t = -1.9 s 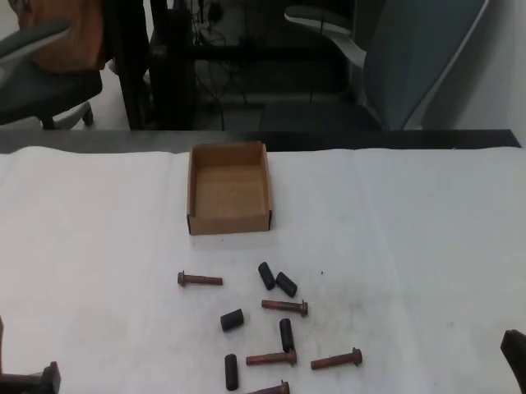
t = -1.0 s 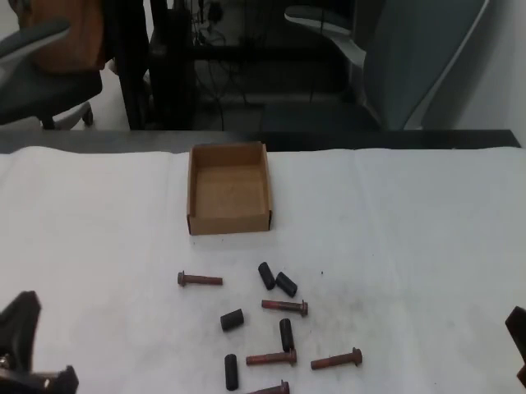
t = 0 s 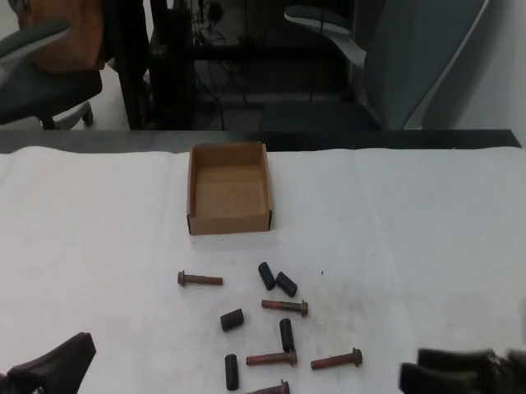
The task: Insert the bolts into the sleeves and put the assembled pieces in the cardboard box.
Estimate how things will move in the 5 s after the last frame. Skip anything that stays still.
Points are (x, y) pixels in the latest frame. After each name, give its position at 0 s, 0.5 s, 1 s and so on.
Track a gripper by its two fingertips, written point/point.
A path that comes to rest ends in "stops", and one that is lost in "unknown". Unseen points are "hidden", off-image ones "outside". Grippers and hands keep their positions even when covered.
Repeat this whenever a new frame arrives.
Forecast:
black sleeve: (232, 320) (232, 320) (232, 320) (232, 320) (251, 298) (297, 229) (293, 239) (289, 248) (289, 248) (289, 249) hidden
left gripper: (82, 334)/(93, 345) (86, 351)/(96, 362) (86, 361)/(96, 372) (80, 356)/(90, 368) (89, 330)/(101, 346) (140, 291)/(158, 320) (150, 263)/(168, 289) (160, 234)/(178, 258) (158, 232)/(178, 258) (160, 263)/(174, 289) (187, 244)/(170, 274)
right gripper: (420, 356)/(403, 378) (315, 322)/(320, 350) (249, 309)/(270, 340) (244, 322)/(264, 348) (259, 269)/(265, 286) (318, 150)/(327, 165) (317, 194)/(331, 212) (315, 239)/(335, 259) (301, 262)/(321, 286) (287, 242)/(291, 257) (327, 115)/(334, 127)

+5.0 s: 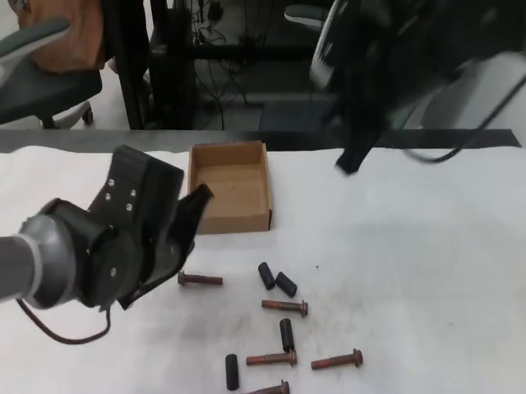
black sleeve: hidden hidden hidden hidden hidden (292, 263) (301, 284) (305, 281) (308, 272) (310, 265) hidden
rusty bolt: (200, 279) (200, 279) (211, 265) (209, 274) (169, 97) (228, 159) (291, 198) (305, 210) (307, 217) (306, 216) (291, 189)
left gripper: (187, 244)/(170, 274) (202, 234)/(163, 300) (212, 240)/(187, 290) (203, 254)/(196, 271) (162, 64)/(170, 76) (222, 126)/(234, 143) (284, 167)/(298, 183) (298, 180)/(312, 196) (299, 187)/(314, 201) (282, 196)/(298, 209) (193, 213)/(208, 227)
right gripper: (327, 115)/(334, 127) (330, 98)/(336, 114) (325, 112)/(330, 129) (326, 72)/(333, 90) (345, 109)/(349, 131) (297, 255)/(286, 282) (307, 276)/(294, 299) (311, 273)/(297, 296) (314, 264)/(299, 288) (313, 248)/(298, 272) (295, 202)/(286, 224)

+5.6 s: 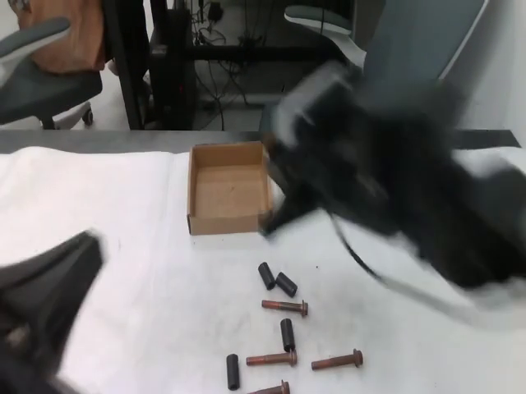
rusty bolt: (272, 156) hidden (246, 197) stops
black sleeve: (232, 372) (232, 372) (232, 372) (232, 372) (232, 372) (232, 372) hidden hidden (134, 212) (129, 211) (178, 239)
rusty bolt: (337, 360) (337, 360) (337, 360) (337, 360) (337, 360) (337, 360) (337, 360) (337, 359) (334, 353) (332, 332) (326, 271)
left gripper: (86, 235)/(99, 248) (69, 268)/(81, 279) (86, 287)/(99, 298) (143, 270)/(166, 281) (185, 308)/(217, 318) (191, 374)/(239, 364) (226, 370)/(249, 370) (213, 259)/(225, 271) (146, 201)/(160, 214) (128, 186)/(143, 200) (175, 218)/(190, 234)
right gripper: (274, 148)/(271, 167) (226, 148)/(220, 159) (237, 163)/(224, 162) (281, 117)/(268, 112) (364, 178)/(360, 191) (381, 207)/(382, 225) (391, 293)/(410, 316) (370, 319)/(398, 364) (338, 325)/(365, 365) (339, 311)/(350, 328) (333, 232)/(334, 250)

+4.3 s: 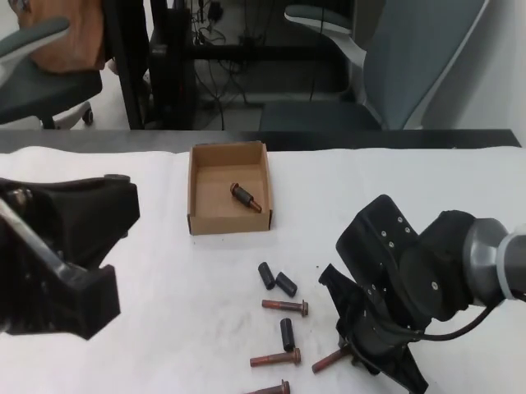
black sleeve: (119, 206) (145, 218) (228, 272) (272, 307) (263, 277) (261, 275) (258, 266) (257, 260) (241, 248) (218, 219) (207, 147)
rusty bolt: (335, 357) (328, 295) (323, 234) (284, 209) (273, 225) (264, 184) (265, 186) (264, 190) hidden (208, 209) (206, 151)
left gripper: (119, 181)/(134, 194) (142, 195)/(157, 210) (224, 253)/(239, 269) (270, 290)/(284, 309) (260, 258)/(273, 277) (254, 256)/(270, 277) (252, 246)/(269, 268) (251, 240)/(268, 262) (235, 230)/(251, 250) (213, 199)/(229, 213) (201, 130)/(217, 139)
right gripper: (342, 342)/(355, 360) (334, 264)/(342, 282) (333, 183)/(321, 202) (292, 157)/(273, 178) (279, 173)/(260, 195) (272, 133)/(252, 154) (274, 135)/(254, 155) (274, 137)/(254, 157) (258, 174)/(235, 197) (266, 112)/(246, 134) (277, 186)/(284, 218)

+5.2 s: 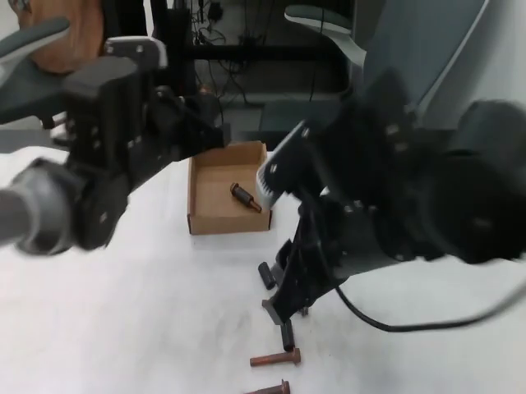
black sleeve: (207, 109) (227, 167) (246, 183) (252, 193) hidden (253, 195) (253, 195) (253, 195) hidden hidden (253, 195)
rusty bolt: (205, 113) (227, 172) (247, 182) (251, 186) (252, 187) (252, 187) (252, 187) (252, 187) hidden hidden (252, 187)
black sleeve: (286, 284) (286, 284) hidden (375, 187) (412, 250) (435, 282) (438, 282) hidden (415, 287) (403, 309) (326, 334)
rusty bolt: (267, 392) (267, 392) (267, 392) (267, 392) hidden (267, 392) (267, 392) (270, 392) hidden (284, 189) (329, 248)
left gripper: (201, 96)/(216, 103) (220, 153)/(235, 158) (207, 130)/(228, 145) (224, 320)/(250, 321) (252, 376)/(263, 381) (264, 385)/(266, 392) (271, 381)/(275, 392) (278, 381)/(283, 392) (303, 270)/(316, 287) (270, 140)/(291, 158) (307, 195)/(331, 214)
right gripper: (279, 268)/(301, 308) (282, 267)/(286, 300) (285, 267)/(286, 286) (358, 188)/(354, 204) (395, 224)/(389, 238) (409, 248)/(402, 262) (411, 247)/(404, 260) (402, 249)/(396, 263) (411, 261)/(401, 282) (408, 291)/(394, 320) (333, 317)/(318, 345)

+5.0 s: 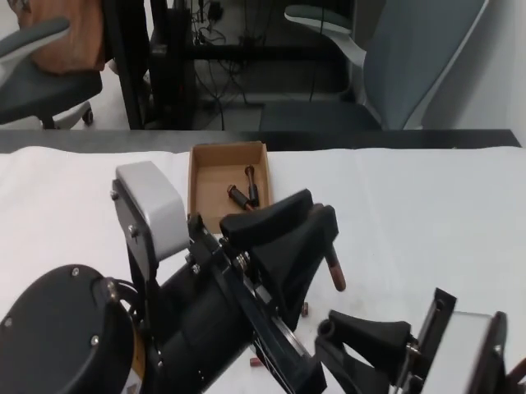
black sleeve: (326, 334) (333, 294) (334, 294) (340, 285) (348, 256) (353, 162) (278, 89) (240, 56) hidden hidden hidden
rusty bolt: (329, 248) (329, 252) (327, 249) (334, 258) (347, 250) (354, 166) (281, 90) (244, 57) hidden hidden hidden
black sleeve: hidden hidden hidden hidden hidden (265, 274) (265, 274) (262, 276) (257, 279) (252, 283) (231, 259)
left gripper: (307, 195)/(331, 214) (307, 199)/(332, 218) (306, 195)/(330, 214) (314, 208)/(338, 230) (303, 218)/(347, 266) (246, 293)/(281, 340) (211, 269)/(238, 284) (217, 278)/(260, 274) (229, 279)/(259, 278) (241, 280)/(259, 283) (223, 257)/(239, 260)
right gripper: (333, 317)/(318, 345) (339, 275)/(322, 302) (341, 274)/(324, 301) (348, 265)/(329, 296) (357, 235)/(339, 263) (362, 144)/(344, 165) (282, 76)/(274, 96) (245, 55)/(238, 73) (251, 76)/(241, 93) (258, 98)/(244, 113) (308, 57)/(294, 76)

